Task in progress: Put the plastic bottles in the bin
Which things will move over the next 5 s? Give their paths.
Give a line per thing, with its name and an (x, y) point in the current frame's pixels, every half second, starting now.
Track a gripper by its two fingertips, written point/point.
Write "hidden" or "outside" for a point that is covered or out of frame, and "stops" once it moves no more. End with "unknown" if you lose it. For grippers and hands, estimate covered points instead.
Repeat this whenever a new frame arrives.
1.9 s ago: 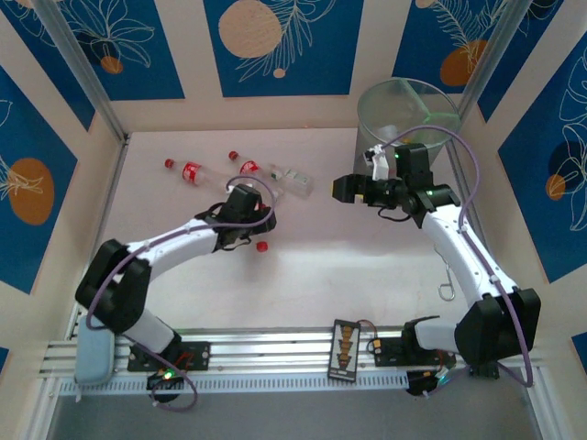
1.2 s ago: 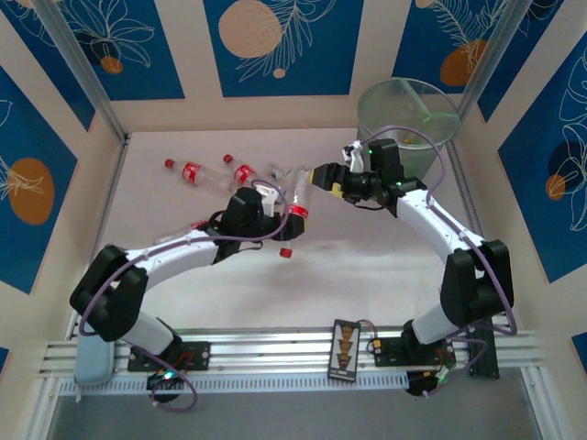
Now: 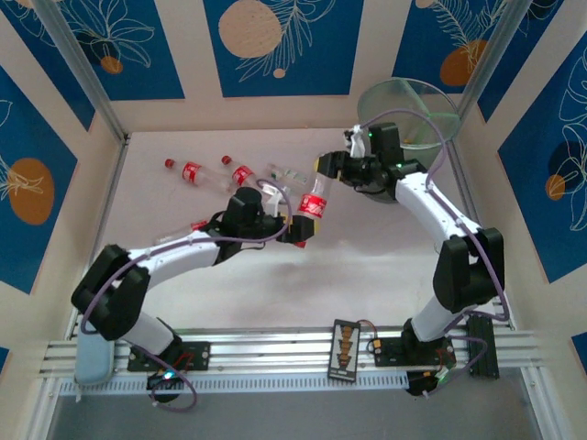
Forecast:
clear bottle with red label: (315, 201) (353, 132) (392, 109) (414, 102) (410, 124) (408, 141) stops
robot's left gripper: (297, 222)/(316, 225) (271, 218)/(293, 217) (266, 223)/(286, 219) (267, 223)/(286, 219) (267, 225)/(287, 221) (266, 227)/(287, 223) (265, 227)/(286, 222) (262, 229)/(283, 224) (238, 226)/(263, 215) (193, 231)/(212, 204) (183, 237)/(197, 209)
robot's right gripper: (317, 168)/(328, 172) (359, 99)/(377, 98) (420, 50)/(444, 48) (414, 71)/(434, 65) (404, 91)/(422, 85) (401, 117)/(418, 113) (392, 117)/(419, 111) (390, 96)/(426, 91) (378, 105)/(414, 104) (352, 159)/(378, 160) (349, 174)/(374, 177)

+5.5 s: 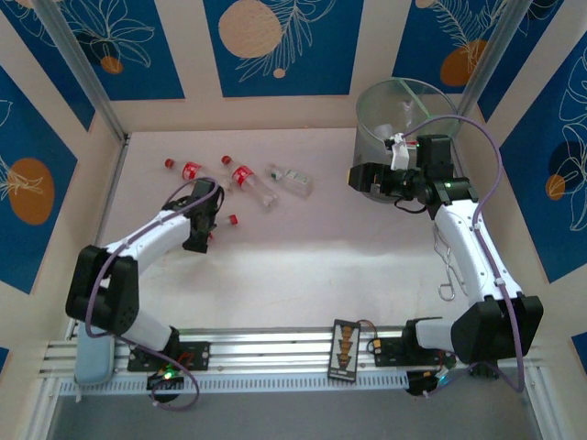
clear bottle with red label: (192, 232) (189, 227) (187, 213) (192, 190) (259, 185) (296, 193) (303, 195) (314, 182) (364, 119) (413, 57) (417, 86)
robot's left gripper: (198, 242)/(204, 214) (206, 235)/(209, 214) (204, 233)/(207, 217) (200, 210)/(212, 198) (258, 201)/(272, 200) (292, 215)/(302, 220) (296, 215)/(306, 220) (292, 210)/(310, 222) (241, 195)/(269, 204) (230, 203)/(259, 205) (230, 203)/(259, 204)
robot's right gripper: (350, 177)/(375, 179) (351, 179)/(376, 181) (353, 182)/(379, 184) (352, 176)/(377, 180) (325, 174)/(344, 178) (307, 165)/(324, 172) (307, 161)/(318, 165) (309, 156)/(320, 160) (330, 95)/(347, 93) (420, 24)/(445, 24) (419, 48)/(442, 45)

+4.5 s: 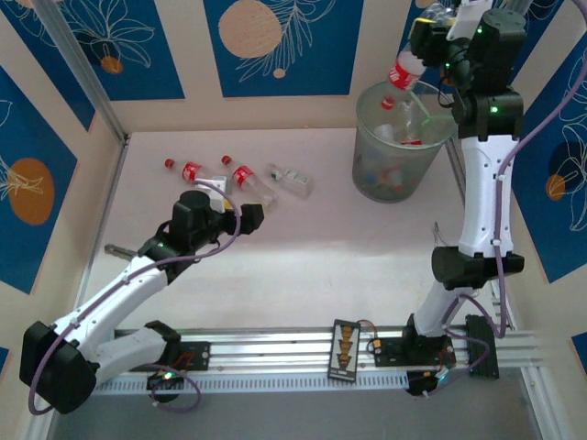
clear bottle with red label: (413, 57) (417, 86) (403, 123) (394, 140) (389, 144) stops
clear bottle with red label: (200, 176) (200, 176) (200, 176) (200, 176) (200, 176) (200, 176) (200, 176) (200, 176) (201, 177) (203, 176) (212, 173)
robot's left gripper: (230, 203)/(259, 205) (230, 203)/(259, 204) (231, 204)/(259, 206) (229, 209)/(258, 209) (227, 211)/(256, 210) (225, 215)/(255, 212) (209, 219)/(239, 209) (180, 200)/(204, 181) (181, 182)/(197, 159) (187, 182)/(196, 166) (187, 184)/(194, 171)
robot's right gripper: (421, 24)/(446, 23) (418, 49)/(442, 46) (393, 88)/(412, 82) (385, 110)/(403, 105) (378, 122)/(404, 116) (387, 98)/(417, 93) (389, 92)/(422, 89) (371, 141)/(401, 142) (361, 172)/(389, 171) (366, 180)/(395, 179) (365, 183)/(394, 183)

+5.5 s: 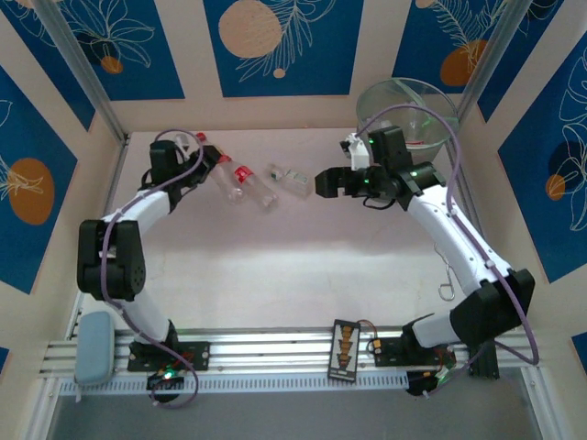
clear bottle with red label: (221, 170) (272, 189) (276, 186) (291, 203) (292, 203) (293, 203) (293, 203) (329, 171) (364, 138) (400, 105) (404, 125)
robot's left gripper: (214, 164)/(221, 154) (268, 179)/(274, 173) (273, 175)/(278, 170) (292, 189)/(299, 190) (289, 191)/(297, 193) (294, 190)/(302, 193) (290, 187)/(307, 193) (269, 180)/(288, 193) (266, 192)/(287, 201) (261, 196)/(283, 203) (248, 201)/(273, 203)
robot's right gripper: (317, 186)/(341, 184) (279, 193)/(297, 190) (303, 173)/(316, 175) (289, 162)/(302, 163) (284, 165)/(300, 167) (287, 166)/(300, 167) (290, 163)/(298, 163) (332, 88)/(342, 87) (413, 28)/(427, 26) (397, 63)/(409, 60) (399, 90)/(410, 87)

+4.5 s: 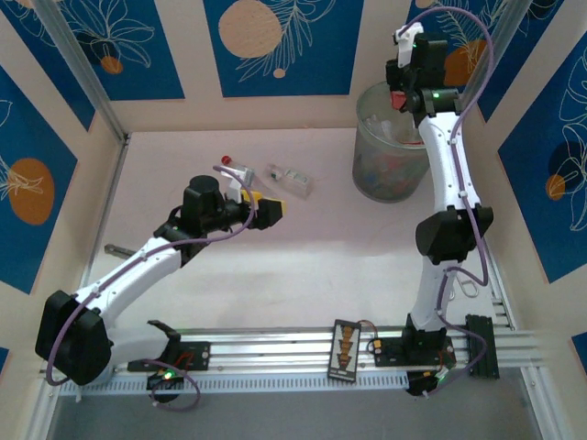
clear bottle with red label: (400, 105) (404, 125) (406, 137) stops
clear bottle with red label: (250, 181) (250, 181) (250, 181) (250, 181) (250, 181) (249, 183) (247, 183) (245, 177) (254, 178) (280, 190) (291, 199)
robot's left gripper: (261, 196)/(283, 203) (248, 201)/(273, 203) (236, 206)/(262, 200) (234, 199)/(260, 188) (232, 192)/(257, 178) (234, 195)/(255, 177) (237, 198)/(254, 183) (241, 196)/(252, 188) (254, 191)/(265, 188) (283, 202)/(290, 204) (289, 209)/(296, 213)
robot's right gripper: (397, 64)/(408, 61) (399, 90)/(410, 87) (395, 104)/(405, 101) (384, 106)/(406, 103) (389, 98)/(422, 98) (380, 131)/(409, 136) (379, 136)/(408, 142) (377, 139)/(405, 144) (341, 158)/(365, 160) (303, 173)/(325, 176) (294, 172)/(315, 178)

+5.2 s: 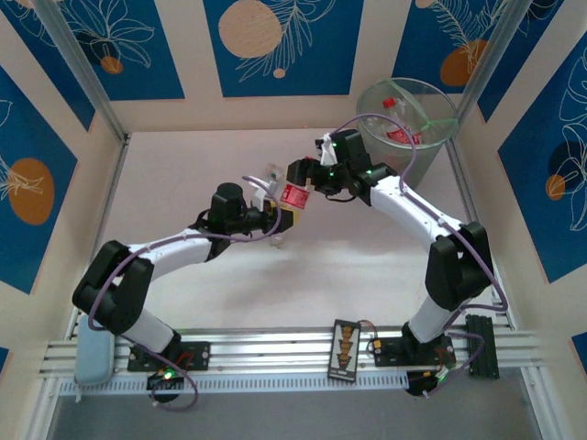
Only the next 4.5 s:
clear bottle with red label: (292, 202) (292, 201) (300, 181) (349, 101) (398, 82) (389, 110) (388, 124) (388, 131) stops
robot's left gripper: (290, 210)/(298, 215) (288, 207)/(298, 214) (269, 198)/(291, 207) (229, 221)/(257, 220) stops
robot's right gripper: (288, 176)/(307, 182) (289, 178)/(303, 183) (296, 160)/(311, 162) (349, 78)/(370, 75) (393, 50)/(417, 43) (373, 86)/(390, 74) (372, 113)/(388, 103) (370, 119)/(391, 108) (368, 105)/(397, 93) (374, 105)/(389, 100)

